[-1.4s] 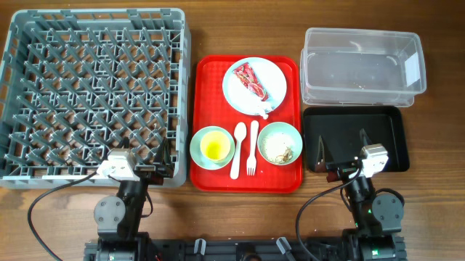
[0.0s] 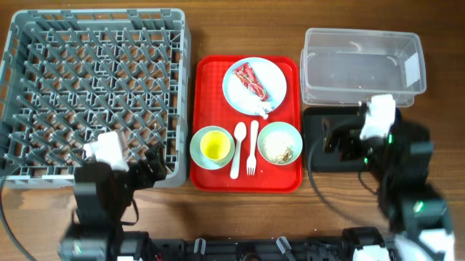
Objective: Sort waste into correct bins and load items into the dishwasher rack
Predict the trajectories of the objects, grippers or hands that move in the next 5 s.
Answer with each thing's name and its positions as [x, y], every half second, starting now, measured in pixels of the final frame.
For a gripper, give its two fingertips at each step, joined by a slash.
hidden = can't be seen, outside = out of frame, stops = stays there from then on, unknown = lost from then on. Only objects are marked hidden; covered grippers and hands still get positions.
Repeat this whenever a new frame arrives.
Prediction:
crumpled white napkin: [262, 109] hidden hidden [303, 42] [321, 64] [331, 78] stops
red wrapper: [250, 81] [250, 81] [250, 81] [250, 81] [249, 80] [291, 57] [354, 34] [354, 62] [354, 84] stops
pale green bowl: [280, 144] [280, 144] [280, 144] [280, 144] [280, 144] [280, 144] [280, 144] [279, 144] [286, 140] [318, 119] [335, 113]
rice and food scraps: [278, 148] [278, 148] [278, 148] [278, 148] [278, 148] [278, 148] [278, 148] [278, 149] [285, 145] [315, 127] [330, 135]
robot's left gripper: [123, 152]/[159, 145] [124, 144]/[161, 134] stops
robot's right gripper: [324, 120]/[363, 116] [252, 84]/[279, 70] [248, 104]/[258, 100] [332, 41]/[340, 41] [248, 76]/[272, 67] [264, 98]/[264, 98] [340, 50]/[356, 64] [262, 136]/[280, 131] [260, 150]/[261, 150] [313, 112]/[313, 112] [331, 107]/[331, 107]

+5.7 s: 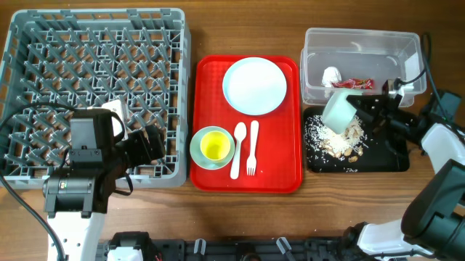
pale green bowl: [341, 110] [285, 94] [268, 80] [263, 89] stops
yellow cup: [215, 145] [215, 145] [215, 145] [215, 145] [227, 137] [258, 88] [240, 94] [238, 94] [220, 99] [134, 124] [112, 135]
robot's left gripper: [124, 144]/[161, 134] [124, 144]/[161, 134] [124, 144]/[161, 134] [124, 144]/[161, 134] [124, 144]/[161, 134] [189, 97]/[207, 98] [237, 93]/[244, 108] [238, 93]/[243, 103] [221, 92]/[229, 94] [121, 133]/[137, 123] [101, 147]/[116, 135]
robot's right gripper: [347, 98]/[347, 98] [270, 100]/[271, 100] [248, 100]/[253, 96] [232, 127]/[242, 123] [232, 148]/[233, 148] [269, 92]/[269, 92] [250, 99]/[250, 99] [250, 98]/[250, 98] [249, 94]/[252, 97] [301, 109]/[312, 111] [315, 109]/[326, 111]

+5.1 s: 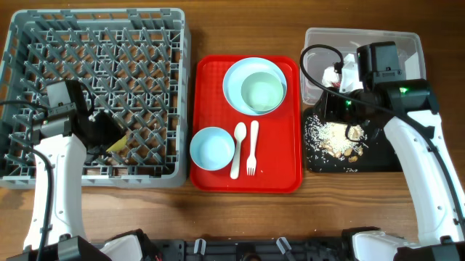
pale green bowl: [262, 91] [262, 91] [262, 91] [262, 91] [262, 91] [262, 91] [262, 91] [262, 91] [262, 91] [262, 91] [250, 82]
light blue bowl: [212, 148] [212, 148] [212, 148] [212, 147] [194, 128] [163, 97] [132, 66] [121, 83] [113, 94] stops
robot's left gripper: [100, 147]/[119, 132] [127, 116]/[162, 101] [223, 149]/[247, 155] [232, 153]/[240, 155] [238, 138]/[238, 138] [143, 55]/[143, 55] [130, 59]/[130, 59] [114, 101]/[118, 90] [188, 74]/[211, 76] [262, 92]/[280, 105] [261, 101]/[261, 101]
robot's right gripper: [315, 109]/[326, 111] [316, 111]/[335, 115] [329, 110]/[351, 117] [329, 112]/[351, 119] [329, 113]/[351, 120] [329, 113]/[351, 120] [329, 114]/[351, 121] [329, 115]/[351, 122] [344, 120]/[371, 129] [356, 121]/[383, 134] [356, 122]/[383, 134]

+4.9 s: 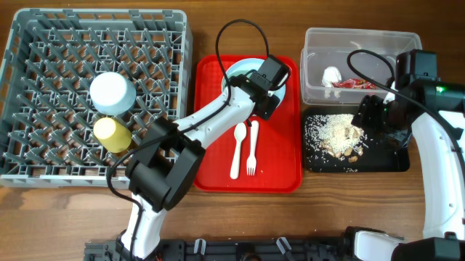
pale green bowl: [262, 91] [200, 45] [166, 61] [139, 74] [137, 73] [137, 73] [137, 73] [137, 73] [137, 73] hidden hidden
white plastic spoon: [238, 149] [238, 149] [238, 149] [238, 149] [238, 149] [234, 149] [230, 149] [235, 147] [230, 141] [205, 125] [175, 110]
robot's left gripper: [261, 101]/[261, 101] [216, 47]/[216, 47] [158, 51]/[158, 51] [113, 74]/[125, 55] [156, 90]/[189, 76] [215, 136]/[248, 134] [227, 147]/[235, 147] [233, 141]/[239, 141] [234, 142]/[234, 142] [172, 99]/[172, 99] [159, 94]/[181, 93]

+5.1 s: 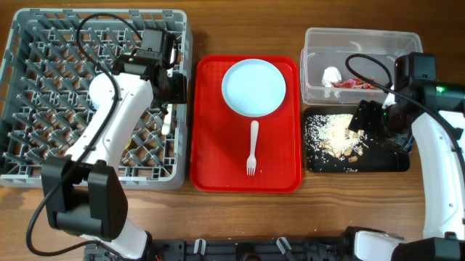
white plastic fork: [252, 149] [252, 149] [252, 149] [252, 149] [247, 147] [229, 135] [206, 112] [183, 89] [179, 85] stops
light blue plate: [254, 88] [254, 88] [254, 88] [254, 88] [254, 88] [254, 88] [254, 88] [254, 88] [249, 92] [231, 107] [228, 87]
robot's left gripper: [159, 95]/[181, 94] [229, 116]/[255, 117] [242, 148]/[262, 150] [244, 148]/[262, 151] [252, 151]/[252, 151] [212, 110]/[212, 110] [162, 88]/[172, 88] [217, 73]/[243, 78] [258, 111]/[274, 118] [257, 125]/[258, 125] [260, 88]/[260, 88]

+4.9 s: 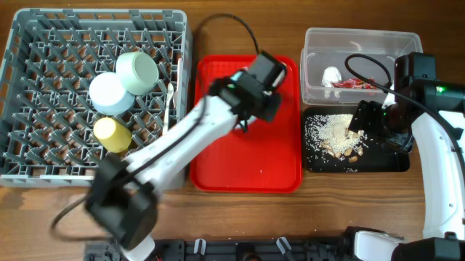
light blue plate: [240, 99] [192, 66] [175, 69] [175, 75] stops
robot's left gripper: [266, 102]/[266, 102] [196, 50]/[196, 50] [182, 57]/[185, 56] [126, 82]/[161, 67] [122, 120]/[160, 106] [111, 150]/[152, 143] [111, 151]/[152, 143] [111, 151]/[152, 143] [111, 151]/[152, 143] [111, 151]/[152, 143] [124, 137]/[159, 136]
robot's right gripper: [353, 128]/[386, 141] [353, 128]/[386, 141] [353, 128]/[386, 141] [313, 87]/[346, 90] [319, 98]/[357, 102] [344, 128]/[387, 131] [350, 132]/[394, 135] [340, 127]/[381, 124] [325, 135]/[364, 131] stops

